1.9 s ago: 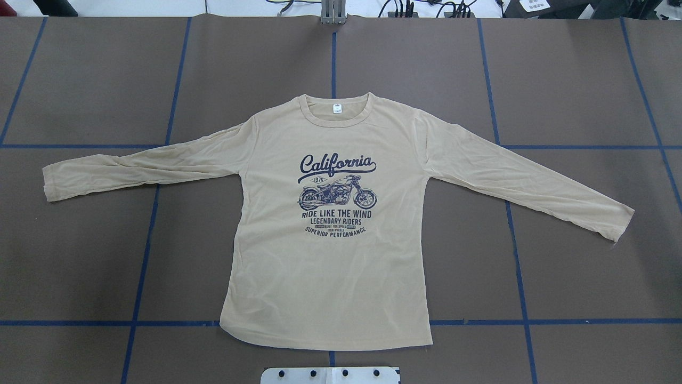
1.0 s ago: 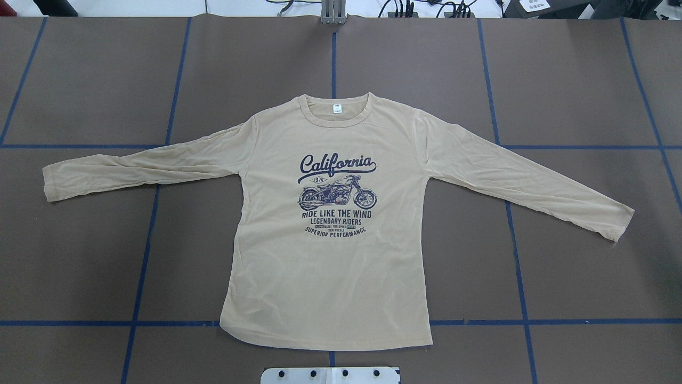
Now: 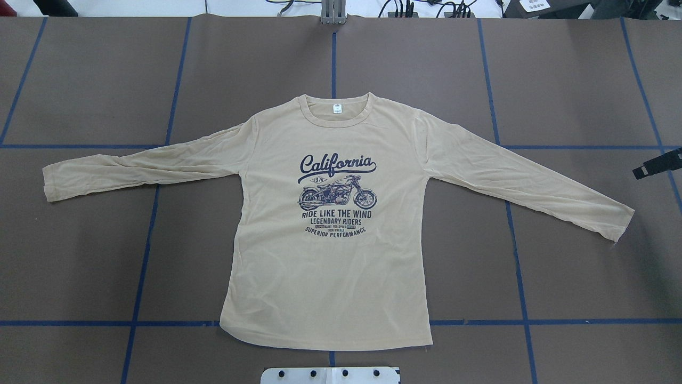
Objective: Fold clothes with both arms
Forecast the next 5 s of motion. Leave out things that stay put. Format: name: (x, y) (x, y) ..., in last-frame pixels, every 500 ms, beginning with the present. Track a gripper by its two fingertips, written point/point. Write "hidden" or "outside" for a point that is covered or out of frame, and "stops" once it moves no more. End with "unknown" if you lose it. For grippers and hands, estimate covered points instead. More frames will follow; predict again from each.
robot's right gripper: (636, 175)/(667, 166) (608, 192)/(639, 181) (610, 201)/(641, 191) (610, 206)/(640, 196) (611, 211)/(639, 202) (616, 214)/(632, 209) (619, 214)/(629, 211) (618, 210)/(618, 210) (586, 186)/(587, 186) (507, 128)/(508, 128) (412, 76)/(413, 76)

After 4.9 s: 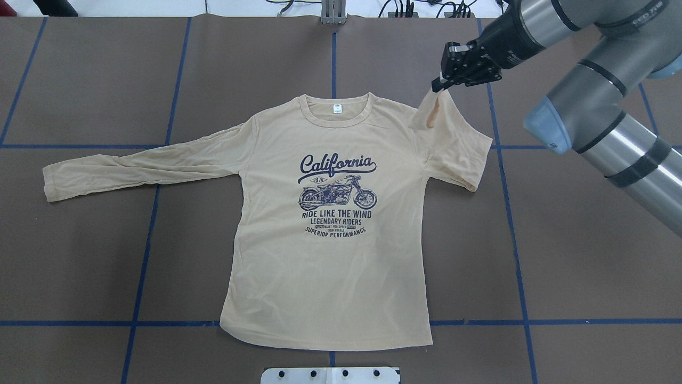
beige long-sleeve shirt: (328, 211) (315, 212) stops
robot's left gripper: outside outside outside outside outside outside outside/(29, 133) (26, 168)/(65, 164) (25, 179)/(62, 175) (35, 185)/(66, 182) (42, 184)/(65, 182)
robot's right gripper: (432, 87)/(432, 88) (320, 63)/(321, 63) (282, 92)/(283, 92) (270, 100)/(271, 101) (251, 94)/(271, 96) (261, 99)/(302, 105) (311, 113)/(353, 118) (396, 140)/(441, 137) (447, 154)/(493, 149) stops

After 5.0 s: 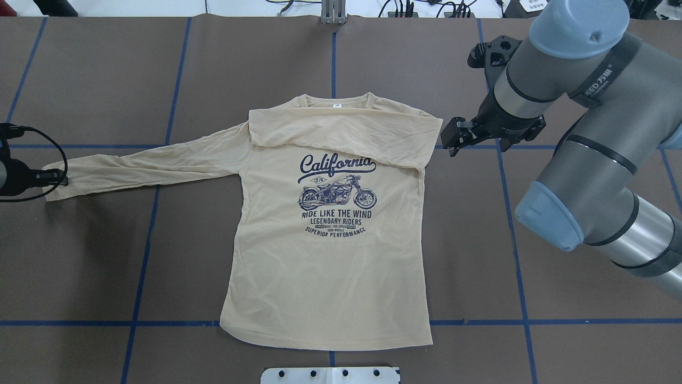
beige long-sleeve shirt: (313, 217) (314, 217) (316, 217) (322, 217) (327, 217) stops
robot's left gripper: (43, 184)/(65, 182) (58, 180)/(59, 180) (77, 177)/(78, 177) (153, 147)/(154, 147) (243, 104)/(244, 103) (319, 118)/(320, 118) (340, 125)/(341, 125) (366, 154)/(367, 154) (372, 182)/(386, 176) (365, 183)/(400, 168) (357, 184)/(391, 170)
robot's right gripper: (452, 153)/(498, 148) (455, 153)/(502, 148) (466, 159)/(512, 154) (501, 182)/(546, 174) (519, 193)/(563, 182) (523, 195)/(567, 184) (524, 196)/(567, 185) (521, 195)/(563, 185) (518, 194)/(560, 184) (510, 189)/(551, 179) (494, 183)/(534, 174)

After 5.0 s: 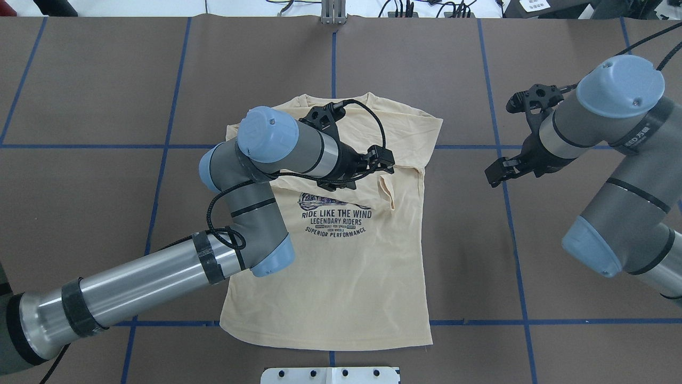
robot's left gripper: (356, 184)/(390, 170) (314, 185)/(348, 170) (277, 189)/(312, 173) (261, 195)/(295, 178) (259, 195)/(294, 179) (257, 197)/(292, 180) (257, 196)/(292, 180) (257, 196)/(292, 180) (258, 197)/(292, 180) (257, 196)/(291, 180) (237, 211)/(272, 194)
robot's right gripper: (492, 184)/(532, 174) (444, 206)/(484, 204) (412, 263)/(453, 262) (404, 304)/(445, 303) (405, 324)/(446, 323) (409, 333)/(443, 332) (410, 339)/(441, 337) (410, 341)/(437, 340) (418, 342)/(432, 342) (424, 341)/(425, 341) (420, 330)/(421, 330)

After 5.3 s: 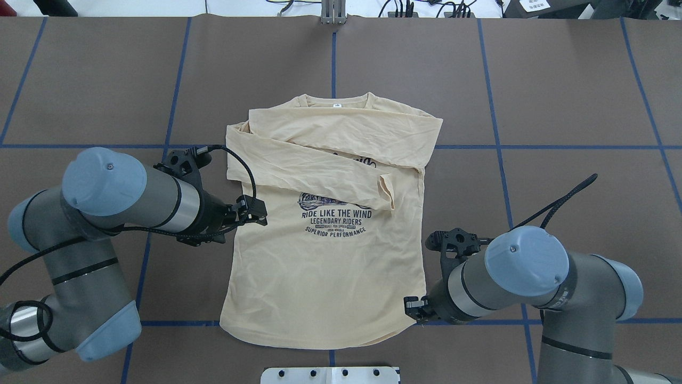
beige long-sleeve shirt: (329, 220) (329, 220) (329, 220) (329, 220) (329, 220) (328, 221) (327, 225) (325, 235) (325, 230) (326, 199) (326, 181)
robot's left gripper: (226, 237)/(264, 222) (215, 284)/(255, 272) (205, 310)/(246, 300) (212, 317)/(245, 309) (221, 321)/(242, 316) (228, 323)/(229, 323) (219, 332)/(220, 332) (219, 350)/(220, 349) (222, 349)/(223, 349) (216, 271)/(217, 271) (201, 197)/(202, 197)
robot's right gripper: (419, 318)/(419, 318) (419, 312)/(420, 312) (419, 311)/(419, 311) (419, 310)/(420, 310) (420, 309)/(420, 309) (420, 308)/(421, 308) (424, 312)/(425, 312) (443, 330)/(443, 330) (449, 327)/(449, 327) (458, 260)/(458, 260) (446, 179)/(447, 179)

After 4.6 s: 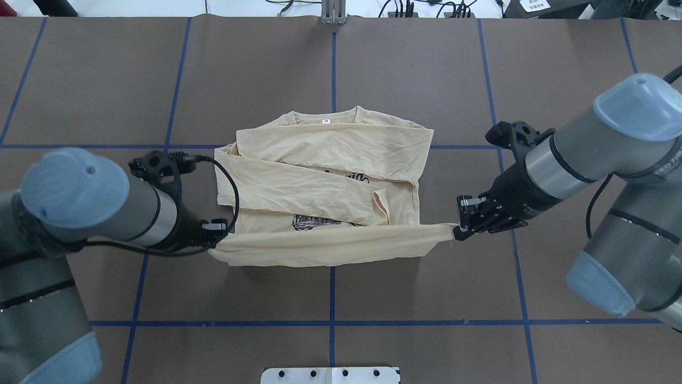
beige long-sleeve shirt: (325, 190) (326, 178) (325, 173) (325, 170) (325, 169) stops
robot's left gripper: (212, 247)/(213, 247) (203, 184)/(204, 184) (218, 154)/(219, 154) (225, 149)/(225, 149) (239, 135)/(240, 135) (234, 123)/(234, 122) (227, 126)/(228, 126) (232, 127)/(233, 127) (236, 129)/(237, 129) stops
robot's right gripper: (456, 241)/(457, 241) (443, 162)/(443, 162) (427, 121)/(427, 121) (417, 108)/(418, 108) (414, 110)/(414, 110) (410, 117)/(411, 117) (420, 123)/(421, 123) (425, 115)/(425, 115) stops

